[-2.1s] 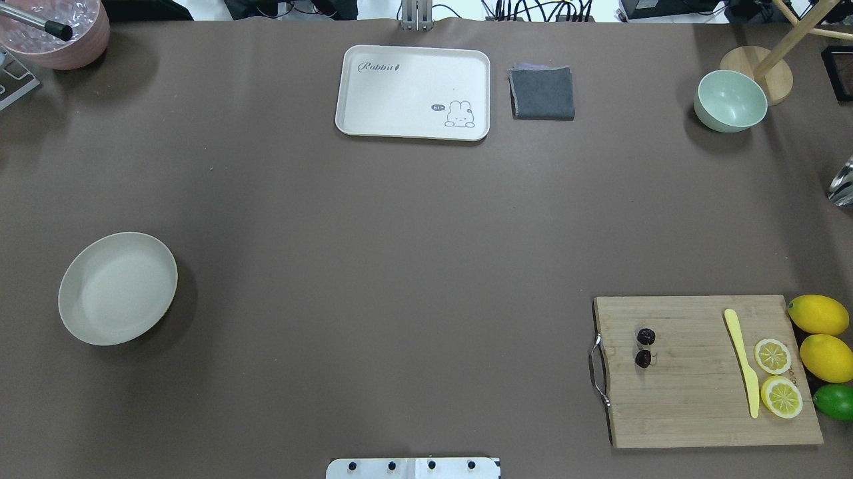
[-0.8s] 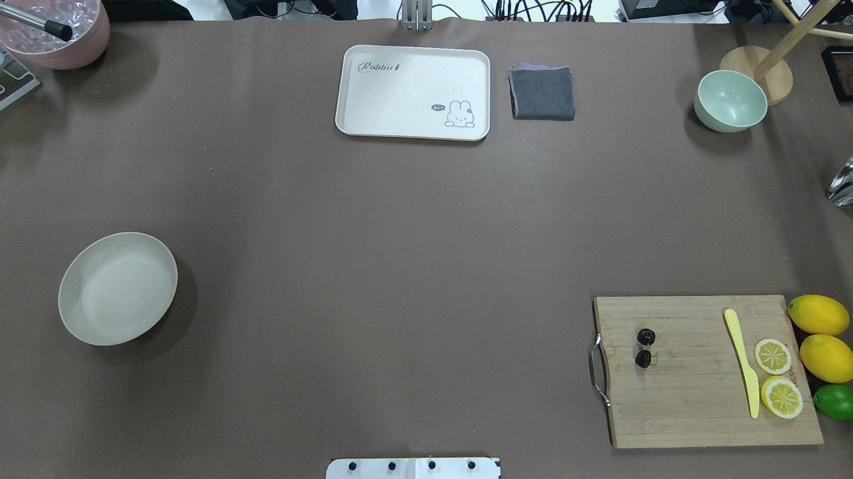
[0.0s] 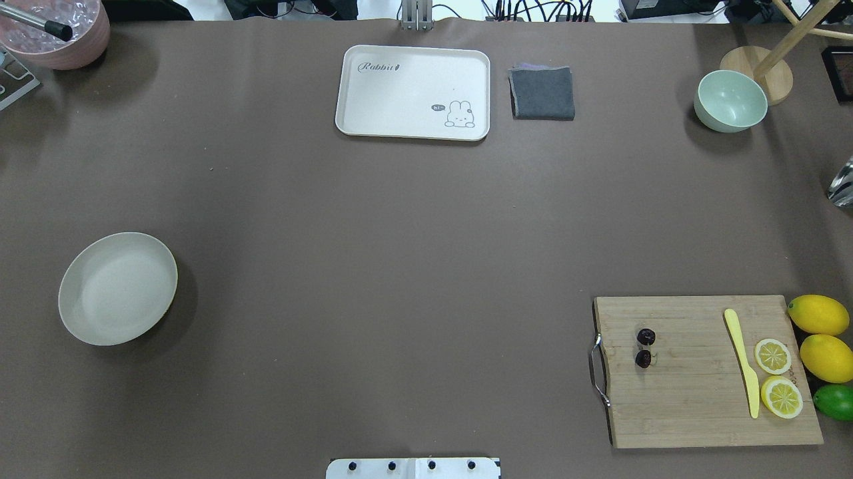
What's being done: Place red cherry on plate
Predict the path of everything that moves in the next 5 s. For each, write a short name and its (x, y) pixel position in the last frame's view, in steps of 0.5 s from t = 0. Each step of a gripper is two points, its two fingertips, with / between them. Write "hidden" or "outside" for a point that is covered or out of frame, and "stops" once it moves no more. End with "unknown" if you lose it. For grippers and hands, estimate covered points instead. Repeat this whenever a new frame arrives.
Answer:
robot's left gripper: outside outside outside outside outside outside outside outside outside/(36, 223) (37, 250)/(72, 262) (55, 263)/(84, 274)

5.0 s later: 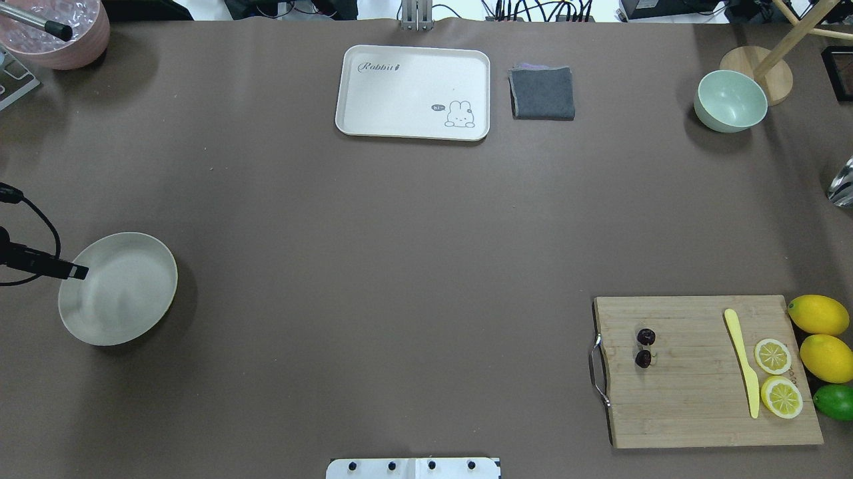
round cream plate: (117, 289) (117, 289) (125, 271) (134, 250) (176, 213) (268, 175) (333, 216) (398, 256) (417, 269) stops
robot's left gripper: (56, 263)/(85, 274) (72, 262)/(99, 272) (89, 268)/(94, 270) (87, 260)/(88, 260) (116, 203)/(118, 203) (238, 176)/(240, 175) (336, 238)/(338, 237) (364, 272)/(366, 271) (361, 271)/(365, 270) (327, 249)/(369, 241) (271, 189)/(319, 185)
robot's right gripper: outside outside outside outside outside outside outside outside outside outside (831, 176)/outside

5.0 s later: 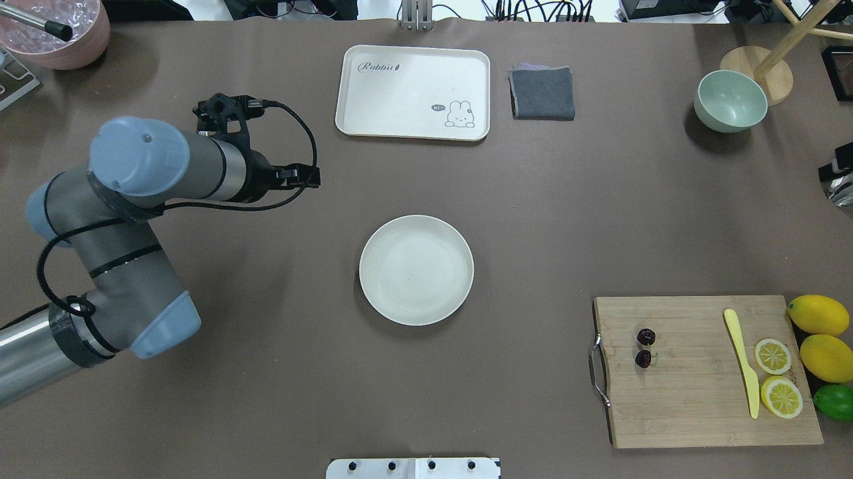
pair of dark red cherries: (645, 347) (645, 347) (645, 347) (645, 347) (645, 347) (645, 347) (647, 350) (649, 334) (650, 318) hidden hidden
robot's left gripper: (267, 186)/(314, 181) (219, 159)/(268, 157) (201, 164)/(250, 166) (195, 163)/(243, 166) (187, 164)/(236, 166) stops
robot's right gripper: (823, 177)/outside (730, 217)/(783, 229) (660, 278)/(714, 292) (627, 319)/(680, 330) (617, 331)/(666, 340) (624, 340)/(665, 347) (637, 352)/(663, 356) (651, 338)/(656, 339) (616, 301)/(621, 302) (491, 256)/(495, 257) (425, 268)/(429, 268)

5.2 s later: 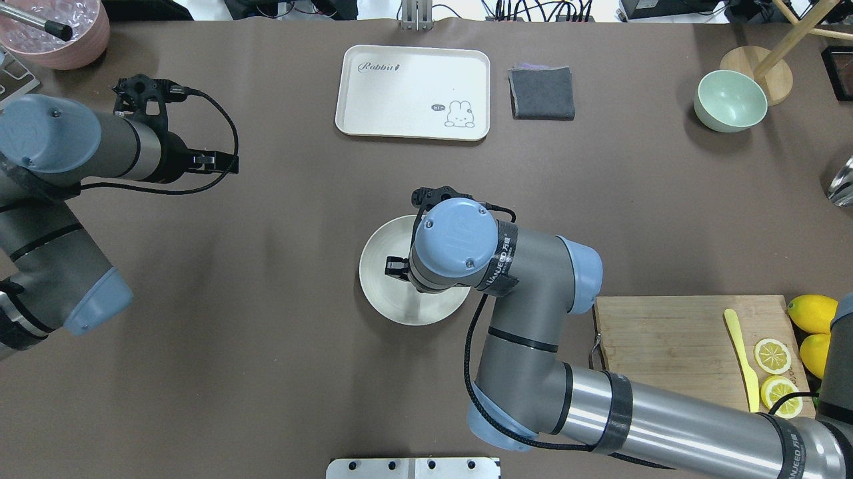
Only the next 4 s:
robot's left gripper: (186, 165)/(235, 167) (186, 165)/(234, 167) (174, 158)/(224, 162) (96, 150)/(147, 163) outside outside outside stops
robot's right gripper: (421, 279)/(425, 279) (413, 289)/(418, 290) (394, 254)/(439, 262) (493, 176)/(549, 185) (735, 150)/(793, 144) outside outside outside outside

